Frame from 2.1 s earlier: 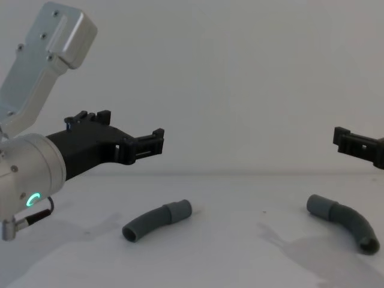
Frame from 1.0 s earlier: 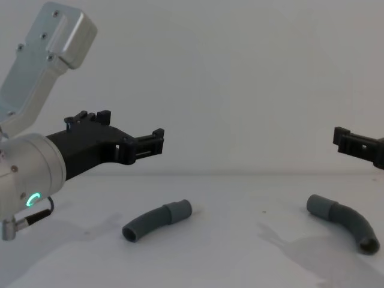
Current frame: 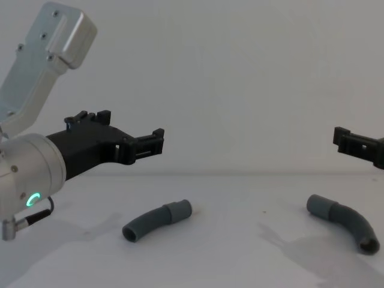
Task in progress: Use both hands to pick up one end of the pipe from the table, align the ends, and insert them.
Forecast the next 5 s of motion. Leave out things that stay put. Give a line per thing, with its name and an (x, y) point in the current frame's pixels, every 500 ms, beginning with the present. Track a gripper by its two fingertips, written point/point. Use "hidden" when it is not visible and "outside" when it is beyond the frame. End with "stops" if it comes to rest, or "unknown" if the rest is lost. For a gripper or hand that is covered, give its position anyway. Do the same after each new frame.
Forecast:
left gripper: (159, 135)/(105, 116) (163, 146)/(111, 126) (166, 156)/(117, 135) (170, 167)/(123, 144) (175, 184)/(134, 161) (180, 198)/(142, 175) (187, 208)/(149, 187) (188, 215)/(151, 195) (187, 221)/(152, 201) (187, 227)/(152, 208) (183, 225)/(159, 211)

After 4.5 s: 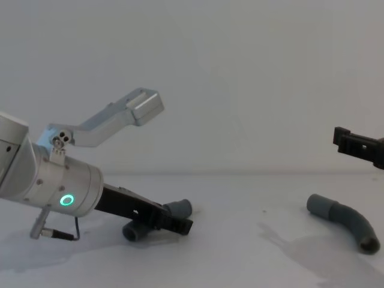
left gripper: (187, 227)/(152, 208) (183, 225)/(159, 211) (178, 223)/(165, 215) stops
right gripper: (338, 136)/(383, 122) (338, 136)/(383, 122) (338, 136)/(383, 122) (329, 148)/(377, 135) (320, 161)/(370, 148) (321, 175)/(369, 161) (325, 189)/(371, 172) (330, 204)/(374, 185) (332, 216)/(375, 198) (330, 222)/(371, 205) (329, 224)/(370, 207)

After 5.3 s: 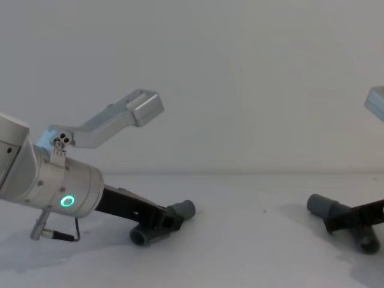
gray hose with white connector: (165, 221) (165, 221) (165, 221) (166, 218) (168, 210) (170, 203) (178, 198) (193, 199) (208, 200) (219, 201) (226, 200)
gray hose with socket end: (346, 219) (349, 218) (351, 217) (353, 212) (356, 202) (358, 191) (361, 190) (366, 201) (370, 213) (372, 222) (368, 225)
left gripper: (178, 223)/(165, 215) (178, 223)/(165, 215) (178, 223)/(165, 215) (179, 221)/(166, 211) (180, 215)/(167, 203) (182, 209)/(168, 194) (188, 206)/(175, 189) (201, 208)/(190, 190) (214, 210)/(205, 191) (225, 210)/(217, 191) (231, 210)/(223, 191)
right gripper: (329, 224)/(370, 208) (340, 223)/(365, 211) (347, 221)/(362, 213) (351, 217)/(364, 209) (358, 209)/(370, 200) (364, 201)/(376, 190) (370, 201)/(380, 188) (376, 214)/(381, 199) (381, 226)/(383, 210) (383, 236)/(383, 218) (383, 239)/(383, 221)

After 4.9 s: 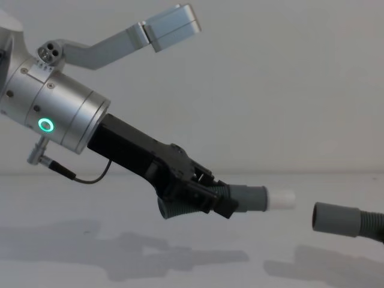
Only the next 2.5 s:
gray hose with white connector: (225, 200) (228, 202) (230, 203) (232, 205) stops
gray hose with socket end: (369, 225) (363, 224) (358, 220) (358, 215) (355, 213) (351, 213)
left gripper: (230, 209)/(223, 190) (234, 211)/(226, 192) (236, 212)/(227, 193) (237, 214)/(228, 195) stops
right gripper: (383, 239)/(383, 221) (379, 238)/(383, 220) (373, 235)/(383, 217) (372, 229)/(382, 211) (370, 226)/(379, 208) (364, 227)/(374, 209)

